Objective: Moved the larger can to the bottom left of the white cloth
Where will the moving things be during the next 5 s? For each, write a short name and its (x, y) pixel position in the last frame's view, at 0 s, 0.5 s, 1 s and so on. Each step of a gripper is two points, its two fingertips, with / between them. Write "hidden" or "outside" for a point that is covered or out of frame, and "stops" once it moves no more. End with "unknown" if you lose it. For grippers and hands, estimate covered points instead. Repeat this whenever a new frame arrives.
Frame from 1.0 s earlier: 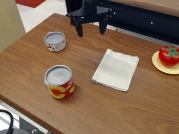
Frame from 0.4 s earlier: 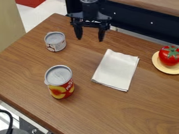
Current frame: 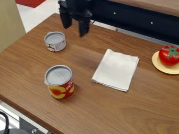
red and yellow peach can: (60, 82) (60, 82) (60, 82) (60, 82) (60, 82) (60, 82) (61, 83) (65, 84) (78, 89) (95, 94) (108, 97)
black robot gripper: (67, 28)/(82, 36) (57, 30)/(63, 40) (48, 33)/(43, 45) (45, 40)/(34, 52) (48, 50)/(35, 63) (51, 59)/(38, 74) (55, 67)/(42, 82) (60, 71)/(48, 86) (75, 75)/(62, 91) (92, 81)/(79, 97) (106, 84)/(92, 101)

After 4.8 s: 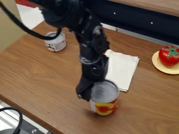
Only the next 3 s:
red and yellow peach can: (104, 97) (113, 98) (119, 99) stops
black robot gripper: (102, 84)/(89, 100) (111, 84)/(97, 101) (112, 73)/(98, 94) (93, 60)/(92, 77) (74, 55)/(84, 67) (56, 51)/(75, 59) (47, 50)/(65, 57)

